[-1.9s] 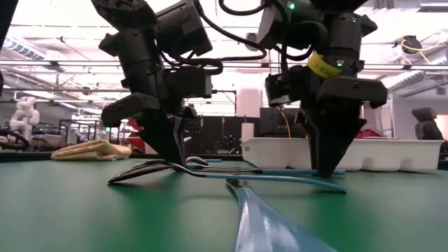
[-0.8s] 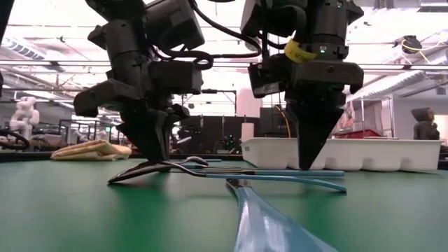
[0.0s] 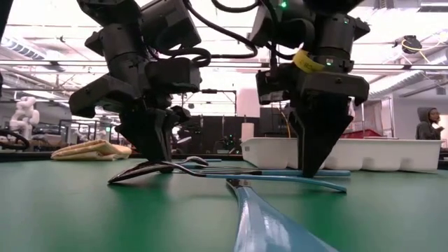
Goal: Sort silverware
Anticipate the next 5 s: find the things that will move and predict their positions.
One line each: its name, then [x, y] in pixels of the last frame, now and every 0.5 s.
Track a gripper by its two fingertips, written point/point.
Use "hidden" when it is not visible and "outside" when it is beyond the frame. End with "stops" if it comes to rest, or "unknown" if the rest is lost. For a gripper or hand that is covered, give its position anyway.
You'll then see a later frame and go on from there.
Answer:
blue-handled knife: [260, 172] [258, 173] [269, 175] [263, 174] [263, 174] [263, 174] [263, 174] [264, 173] [269, 172] [263, 165] [288, 110]
robot's left gripper: [159, 177]/[159, 177] [164, 176]/[164, 176] [170, 124]/[170, 124] [170, 113]/[170, 113] [195, 110]/[193, 109] [208, 142]/[205, 140] [211, 175]/[208, 175] [215, 178]/[212, 178] [222, 113]/[221, 110] [207, 79]/[207, 75] [203, 72]/[203, 69]
robot's right gripper: [313, 188]/[308, 186] [324, 197]/[324, 197] [320, 181]/[320, 181] [282, 112]/[282, 112] [313, 155]/[325, 159] [301, 171]/[309, 172] [310, 208]/[316, 200] [311, 206]/[314, 202] [305, 199]/[306, 197] [297, 170]/[297, 170] [293, 113]/[293, 113]

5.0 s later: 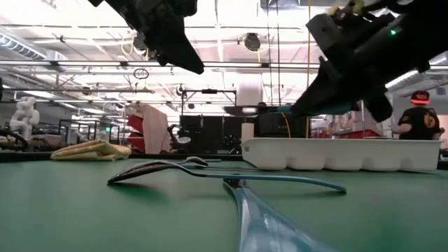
blue-handled knife: [288, 110] [310, 118] [316, 126] [314, 135] hidden hidden hidden hidden hidden hidden hidden
robot's left gripper: [203, 72]/[203, 69] [202, 64]/[202, 60] [201, 64]/[201, 61] [201, 65]/[201, 61] [201, 64]/[202, 61] [179, 102]/[179, 102] [192, 127]/[196, 125] [183, 163]/[192, 164] [183, 179]/[184, 179] [179, 155]/[179, 155] [163, 130]/[163, 130]
robot's right gripper: [293, 113]/[293, 113] [311, 118]/[311, 118] [310, 131]/[310, 131] [303, 148]/[303, 148] [289, 150]/[300, 153] [239, 64]/[249, 72] [254, 2]/[260, 16] outside outside outside [233, 23]/[235, 29]

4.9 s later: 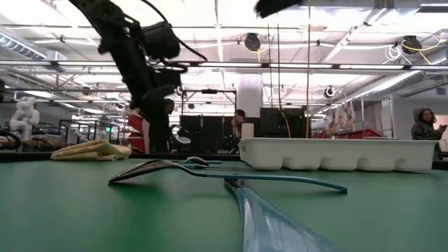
robot's left gripper: [167, 136]/[168, 136] [148, 118]/[149, 118] [135, 125]/[135, 125] [133, 126]/[134, 126] [133, 126]/[133, 126] [132, 126]/[132, 126] [126, 133]/[126, 133] [116, 144]/[117, 144] [120, 143]/[120, 143] [121, 143]/[121, 143] [127, 141]/[127, 141]
robot's right gripper: [255, 12]/[258, 17] [191, 93]/[192, 94] [177, 138]/[180, 139] [185, 161]/[190, 160] [193, 163]/[193, 163] [184, 156]/[184, 156] [188, 133]/[188, 134] [205, 147]/[207, 146] [215, 174]/[218, 173] [218, 177]/[219, 177] [208, 152]/[208, 152]

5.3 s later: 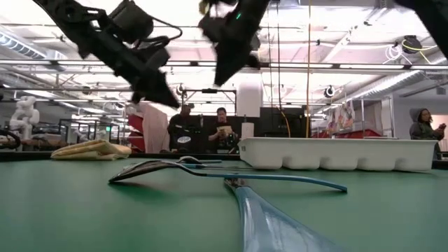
blue-handled spoon: [166, 162] [166, 162] [166, 162] [164, 163] [159, 164] [159, 165] [165, 165] [170, 165] [212, 129] [255, 93] [290, 96]
blue-handled knife: [174, 162] [174, 161] [173, 161] [170, 162] [152, 165] [130, 168] [122, 168] [113, 168] stops
blue-handled knife: [195, 167] [195, 167] [195, 167] [195, 168] [195, 169] [197, 169] [199, 169] [202, 169] stops
robot's left gripper: [178, 109]/[178, 109] [191, 141]/[191, 141] [172, 158]/[172, 158] [145, 181]/[145, 181] [118, 186]/[118, 186] [73, 160]/[73, 160] [50, 141]/[51, 140] [39, 140]/[39, 139] [69, 132]/[69, 132] [73, 130]/[74, 130] [91, 121]/[91, 120]
robot's right gripper: [215, 86]/[216, 86] [252, 24]/[252, 24] [253, 13]/[253, 13] [254, 7]/[254, 7] [249, 40]/[249, 40] [201, 73]/[198, 75] [173, 158]/[167, 154] [183, 183]/[183, 183] [179, 134]/[179, 134] [251, 85]/[251, 85] [324, 91]/[324, 91]

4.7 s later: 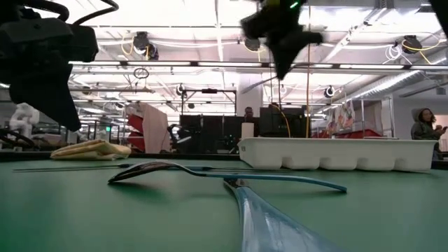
blue-handled spoon: [272, 78] [303, 108] [328, 134] [329, 141] hidden hidden hidden hidden hidden hidden hidden
robot's left gripper: [76, 129]/[77, 129] [130, 99]/[131, 98] [159, 91]/[160, 90] [159, 92]/[159, 91] [162, 96]/[163, 94] [168, 101]/[169, 100] stops
robot's right gripper: [282, 78]/[282, 78] [354, 108]/[354, 108] [330, 128]/[330, 128] [329, 142]/[329, 142] [325, 144]/[315, 144] [301, 124]/[297, 122] [334, 127]/[336, 128] [335, 141]/[335, 141] [331, 141]/[331, 141] [329, 156]/[329, 156] [306, 134]/[306, 134]

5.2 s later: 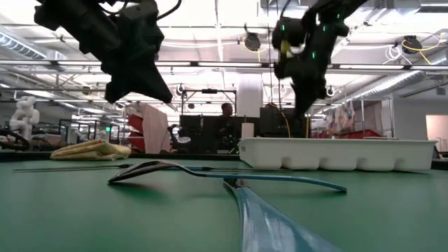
blue-handled knife: [113, 168] [113, 168] [113, 168] [113, 168] [113, 168] [113, 168] [113, 168] [109, 168] [104, 167] [99, 167] [99, 167]
blue-handled knife: [204, 169] [204, 169] [204, 169] [204, 169] [204, 169] [204, 169] [202, 170] [184, 170] [167, 169] [150, 169] [150, 169]
robot's left gripper: [170, 100]/[171, 99] [185, 108]/[185, 106] [205, 143]/[204, 140] [192, 146]/[189, 146] [201, 157]/[199, 158] [204, 200]/[204, 203] [201, 201]/[201, 201] [170, 159]/[170, 159] [147, 136]/[146, 135] [128, 140]/[126, 139] [130, 141]/[129, 140]
robot's right gripper: [296, 121]/[296, 121] [305, 29]/[305, 29] [345, 1]/[345, 1] [353, 9]/[353, 9] [355, 31]/[355, 31] [340, 16]/[340, 16] [337, 4]/[337, 4] outside outside outside outside

